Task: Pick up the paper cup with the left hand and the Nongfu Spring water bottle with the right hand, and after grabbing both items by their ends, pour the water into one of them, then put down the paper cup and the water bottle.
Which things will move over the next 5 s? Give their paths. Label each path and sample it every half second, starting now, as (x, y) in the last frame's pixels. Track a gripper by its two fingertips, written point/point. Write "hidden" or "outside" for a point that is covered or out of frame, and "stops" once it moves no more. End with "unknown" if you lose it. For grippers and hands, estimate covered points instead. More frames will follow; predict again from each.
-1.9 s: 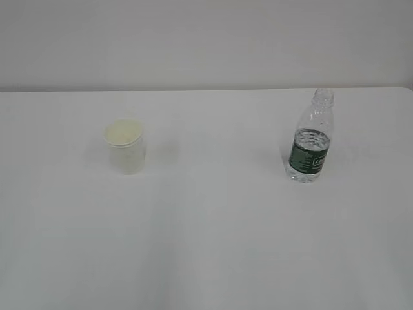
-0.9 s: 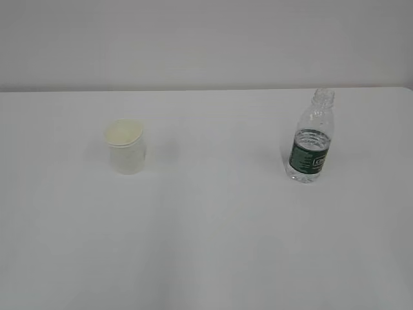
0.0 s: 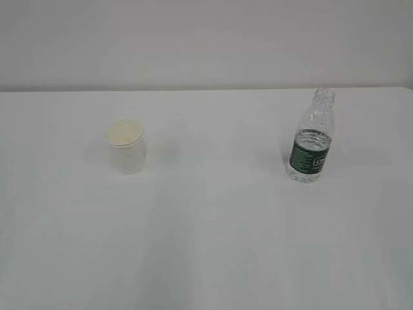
robot's left gripper: outside outside outside outside outside/(13, 85) (18, 129)/(48, 131) (55, 160)/(81, 165) (58, 161)/(83, 165) (58, 161)/(86, 166) (65, 171)/(97, 177) (64, 173)/(96, 178)
robot's right gripper: outside outside outside outside outside (382, 113)/outside (350, 142)/(381, 140) (348, 171)/(386, 165) (335, 168)/(375, 163) (319, 162)/(356, 156) (306, 162)/(339, 157)

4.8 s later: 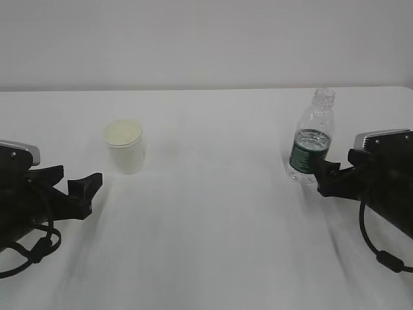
clear water bottle with green label: (311, 138) (310, 134) (311, 132) (311, 131) (312, 130) (311, 130) (309, 131) (307, 132) (315, 133) (332, 135) (344, 135)
robot's left gripper: (65, 172)/(97, 177) (64, 173)/(96, 178) (67, 170)/(99, 175) (70, 173)/(101, 178) (69, 173)/(101, 178) (70, 173)/(102, 179) (70, 173)/(102, 179) (70, 173)/(102, 179) (71, 174)/(102, 179) (75, 174)/(106, 180) (87, 169)/(118, 178)
robot's right gripper: (314, 163)/(349, 157) (304, 158)/(337, 153) (297, 155)/(327, 151) (293, 147)/(322, 143) (292, 141)/(321, 137) (290, 141)/(316, 138) (289, 142)/(309, 139) (289, 143)/(307, 139) (295, 146)/(313, 141) (315, 150)/(336, 145) (330, 148)/(354, 142)

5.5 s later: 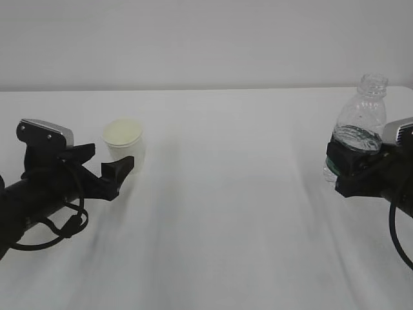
white paper cup: (125, 147) (125, 147) (125, 147) (125, 147) (125, 147) (126, 147) (135, 144) (157, 148) (178, 163) (215, 171) (244, 182)
clear water bottle with green label: (356, 134) (356, 134) (356, 134) (356, 134) (356, 134) (356, 134) (357, 134) (357, 134) (359, 133) (370, 129) (384, 130)
robot's left gripper: (96, 150)/(129, 160) (103, 153)/(135, 162) (109, 147)/(139, 155) (114, 145)/(143, 152) (118, 148)/(145, 154) (120, 144)/(145, 150) (125, 143)/(145, 148) (165, 140)/(181, 151) (182, 157)/(194, 171) (226, 166)/(237, 184) (252, 178)/(262, 199)
robot's right gripper: (332, 149)/(355, 143) (332, 149)/(355, 143) (332, 149)/(355, 143) (332, 149)/(355, 143) (332, 149)/(355, 143) (332, 149)/(355, 143) (332, 149)/(355, 143) (333, 149)/(357, 142) (333, 149)/(357, 142) (345, 143)/(370, 136) (359, 145)/(385, 137)

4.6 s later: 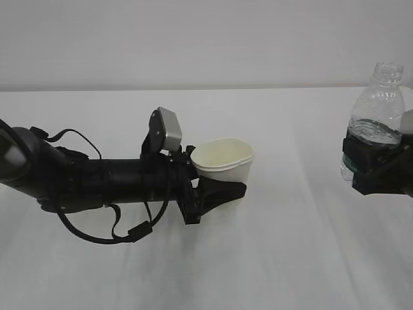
white paper cup: (223, 172) (248, 184) (252, 189) (263, 196) (274, 191) (277, 187) (282, 189) (288, 192) (293, 195) (295, 198) (296, 200)
clear water bottle with green label: (373, 128) (386, 130) (382, 139) (380, 145) (383, 143) (379, 139) (377, 140) (376, 141) (374, 142) (372, 144) (370, 145)
robot's left gripper: (232, 168)/(243, 186) (255, 179)/(265, 200) (256, 181)/(267, 201) (278, 197)/(289, 220) (281, 190)/(293, 212) (282, 181)/(294, 202) (295, 187)/(308, 209) (297, 185)/(310, 207) (299, 189)/(311, 212) (302, 193)/(313, 217) (302, 195)/(313, 219)
robot's right gripper: (348, 145)/(373, 138) (360, 151)/(386, 143) (358, 160)/(383, 150) (365, 176)/(388, 158) (368, 167)/(390, 147) (369, 158)/(388, 134) (370, 158)/(388, 133) (371, 159)/(386, 132) (372, 159)/(385, 131) (373, 159)/(384, 130) (372, 156)/(381, 128)

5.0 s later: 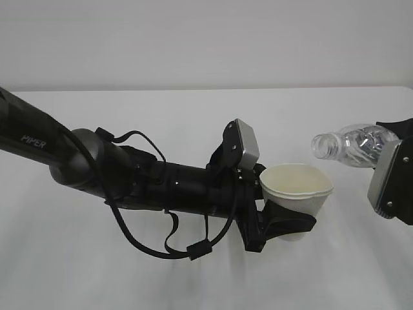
robot's right gripper: (372, 157)/(381, 128) (373, 154)/(381, 125) (373, 152)/(380, 123) (374, 152)/(379, 123) (374, 151)/(379, 122) (374, 150)/(379, 121) stops

